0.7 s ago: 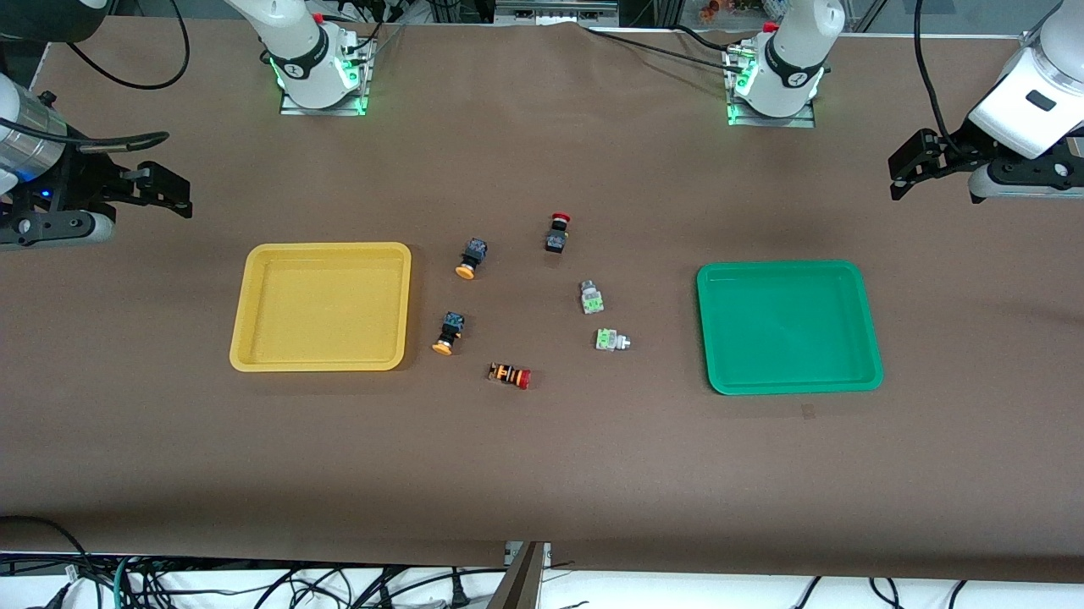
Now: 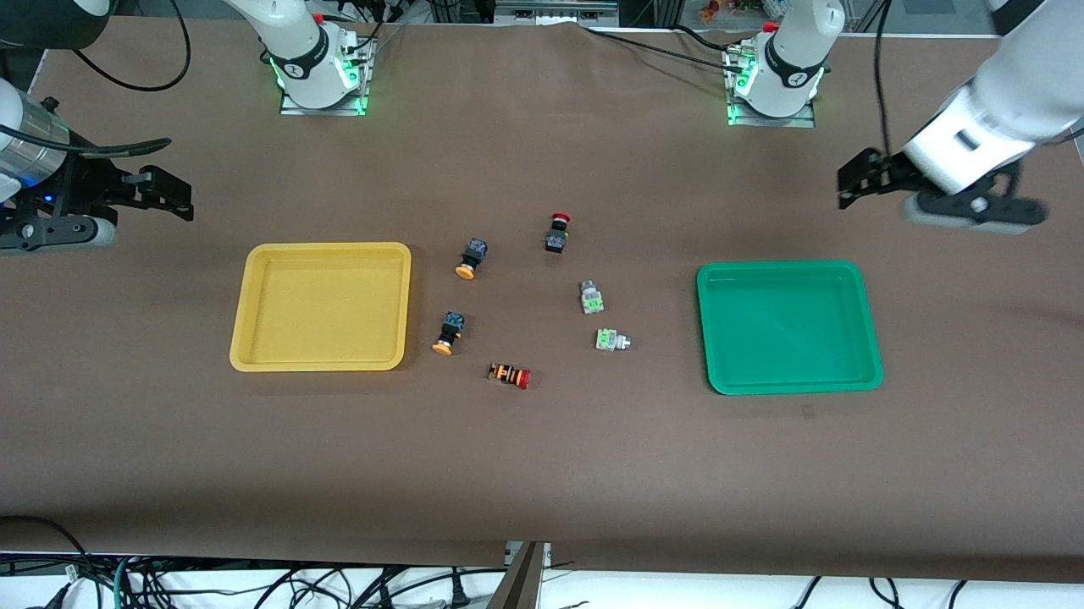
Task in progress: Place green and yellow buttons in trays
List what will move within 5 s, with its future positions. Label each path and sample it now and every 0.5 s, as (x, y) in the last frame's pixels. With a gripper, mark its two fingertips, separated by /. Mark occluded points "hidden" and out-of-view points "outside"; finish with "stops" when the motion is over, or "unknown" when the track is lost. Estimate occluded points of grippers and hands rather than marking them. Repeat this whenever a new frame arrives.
yellow push button: (471, 259) (471, 259) (471, 259) (471, 259) (471, 259) (464, 262) (449, 267) (329, 294) (303, 301) hidden (303, 301)
green push button: (611, 340) (611, 340) (611, 340) hidden hidden hidden hidden hidden hidden (742, 343) (742, 343)
robot's left gripper: (837, 206)/(904, 214) (724, 267)/(780, 284) (644, 321)/(694, 336) (604, 337)/(650, 347) (591, 335)/(634, 344) (597, 338)/(627, 345) (684, 327)/(719, 336) (742, 333)/(776, 343) (677, 318)/(725, 328) (573, 290)/(617, 281) (569, 305)/(605, 297)
robot's right gripper: (120, 220)/(188, 215) (141, 234)/(206, 228) (267, 299)/(319, 299) (405, 278)/(448, 290) (453, 259)/(490, 274) (462, 250)/(497, 263) (449, 256)/(467, 261) (320, 291)/(339, 292) (294, 304)/(329, 304) (398, 316)/(440, 326) (425, 326)/(463, 340)

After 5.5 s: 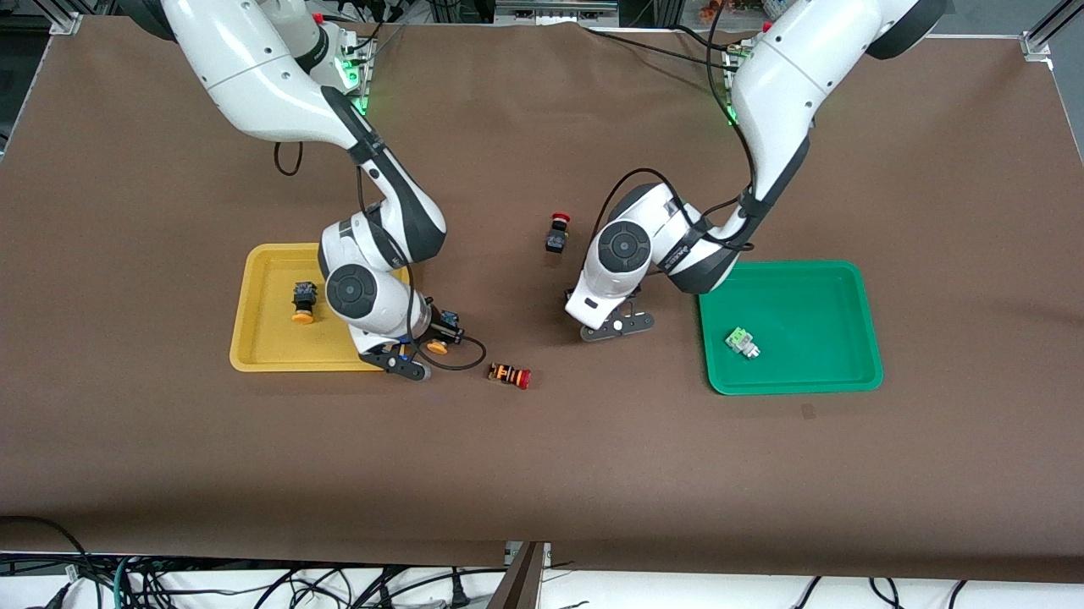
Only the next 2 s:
yellow push button: (442, 332) (389, 323) (345, 316) stops
robot's left gripper: (588, 304)/(606, 300) (712, 326)/(734, 326) (772, 340)/(797, 343) (765, 340)/(820, 347) (835, 280)/(904, 279)
robot's right gripper: (436, 330)/(455, 337) (339, 325)/(361, 325) (307, 313)/(350, 313) (218, 273)/(275, 272) (135, 227)/(200, 229)

